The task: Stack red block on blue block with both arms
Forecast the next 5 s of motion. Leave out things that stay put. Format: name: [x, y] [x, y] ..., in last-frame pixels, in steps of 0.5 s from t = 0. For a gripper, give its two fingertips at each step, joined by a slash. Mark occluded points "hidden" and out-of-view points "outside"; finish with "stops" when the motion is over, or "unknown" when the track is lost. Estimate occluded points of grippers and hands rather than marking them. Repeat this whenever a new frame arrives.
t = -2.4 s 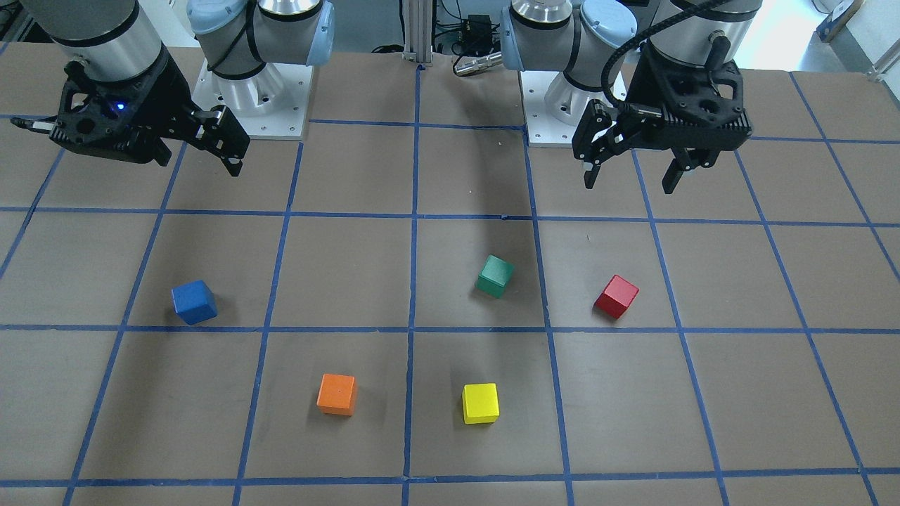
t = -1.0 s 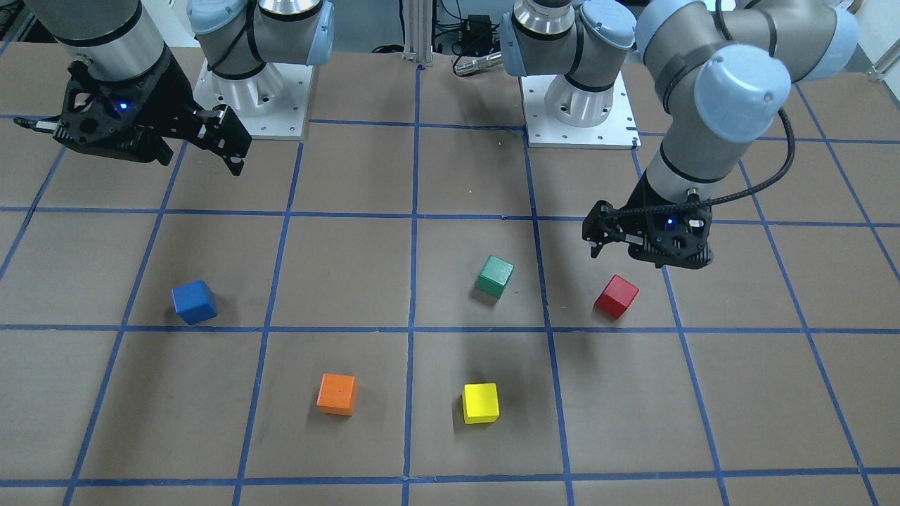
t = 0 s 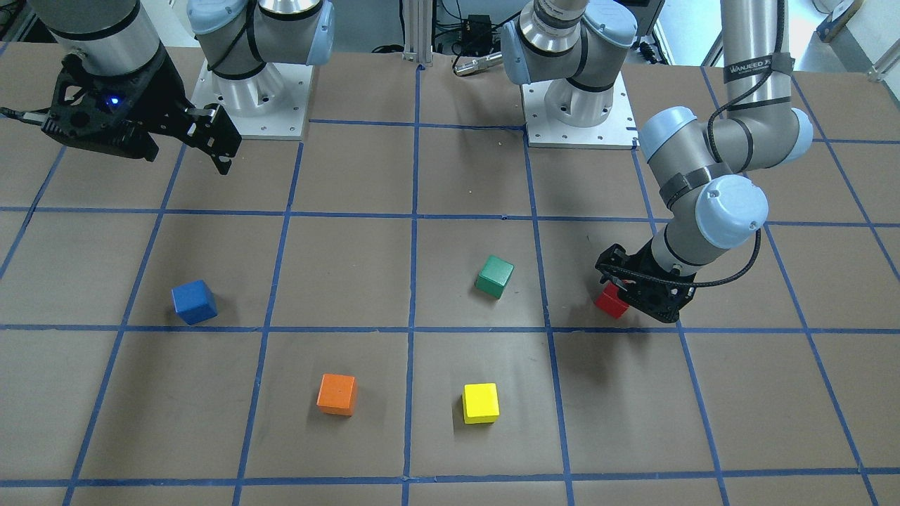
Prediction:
red block: [616, 297] [617, 302] [620, 309] [598, 314] [529, 313] [460, 311] [425, 315] [420, 324] stops
robot's left gripper: [648, 304]/[604, 281] [643, 304]/[601, 284] [632, 311]/[606, 299] [632, 325]/[603, 314] [533, 322]/[502, 319] [451, 305]/[421, 304] [436, 317]/[407, 316] [439, 323]/[403, 321] [486, 314]/[430, 307] [601, 237]/[535, 225] [654, 184]/[583, 177]
robot's right gripper: [226, 169]/[158, 157] [232, 169]/[166, 158] [233, 169]/[166, 159] [233, 170]/[167, 159] [233, 170]/[166, 160] [232, 170]/[166, 160] [232, 170]/[166, 159] [232, 170]/[166, 159] [231, 170]/[165, 159] [234, 199]/[166, 190] [300, 252]/[234, 245]

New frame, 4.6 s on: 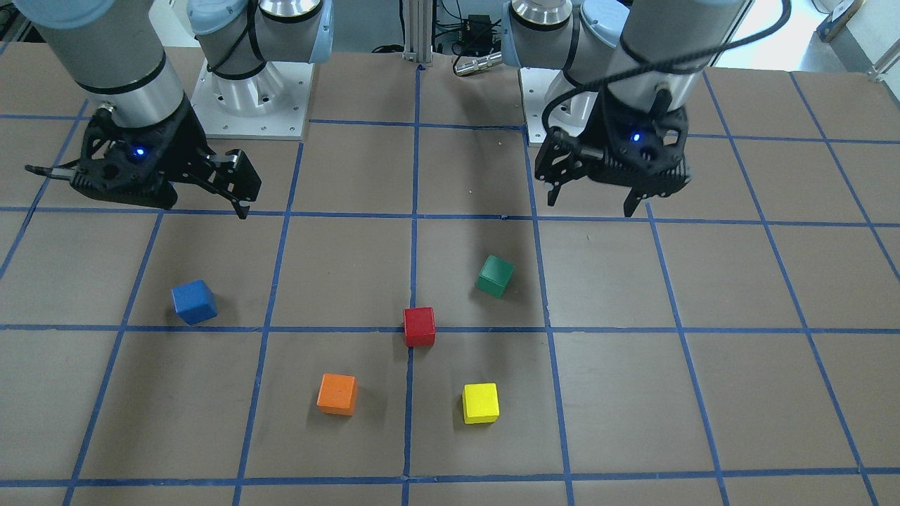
red block: [419, 326] [419, 326] [419, 326] [419, 326] [419, 326] [419, 326] [416, 325] [414, 325] [354, 308] [281, 287] [207, 266]
robot's left gripper: [621, 216]/[552, 206] [656, 181]/[585, 175] stops
robot's right gripper: [243, 212]/[175, 204] [318, 259]/[253, 253] [384, 286]/[324, 286] [419, 306]/[364, 306] [435, 315]/[383, 316] [444, 315]/[393, 317] [440, 317]/[395, 318] [430, 317]/[400, 318] [381, 302]/[346, 300] [285, 269]/[247, 267] [223, 255]/[185, 256]

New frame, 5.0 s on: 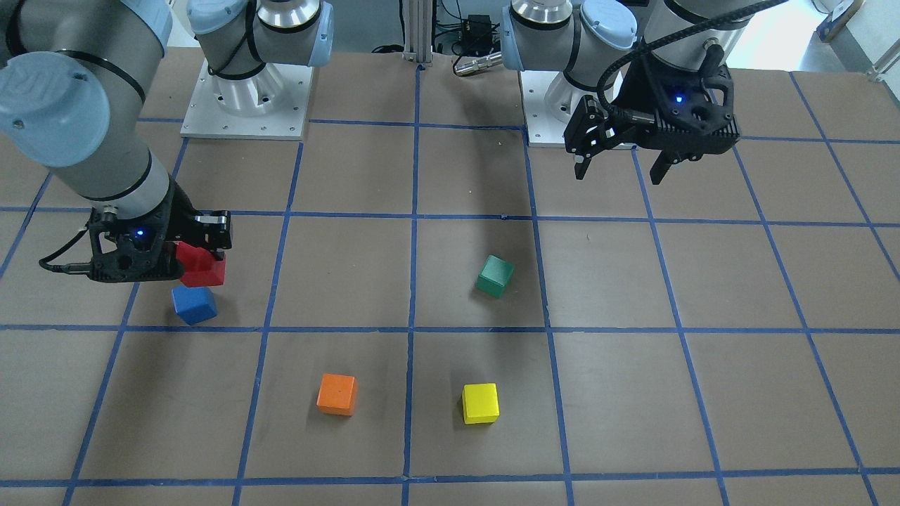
red block: [201, 264] [188, 270] [174, 276] [171, 283] [172, 290] [174, 293] [177, 291] stops
robot's right gripper: [220, 254]/[181, 256] [180, 265]/[143, 270] [185, 267]/[150, 273] [187, 268]/[153, 276] [187, 275]/[153, 282] [188, 285]/[154, 292] [189, 284]/[155, 291] [196, 279]/[163, 286] [199, 277]/[156, 286] [193, 268]/[133, 278] [169, 214]/[102, 216]

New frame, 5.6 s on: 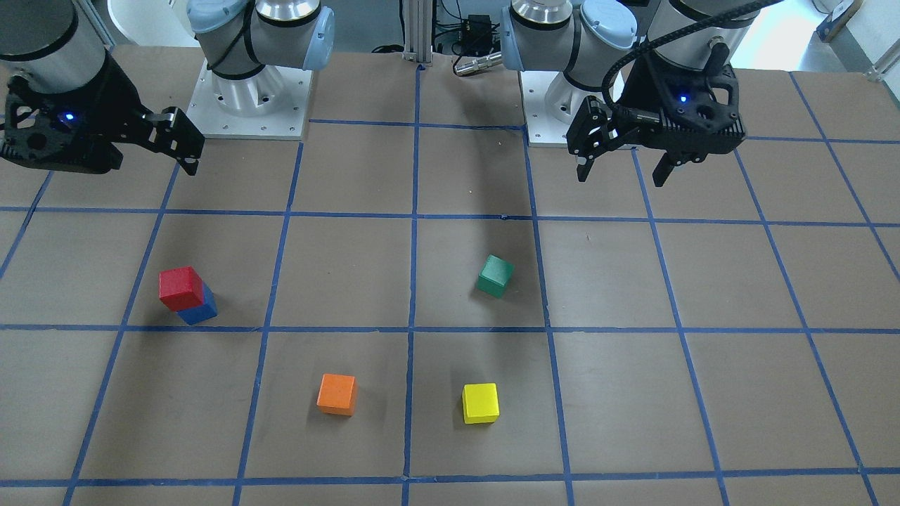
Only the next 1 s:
robot's right gripper: [193, 170]/[124, 164] [233, 178]/[165, 172] [243, 178]/[176, 171]

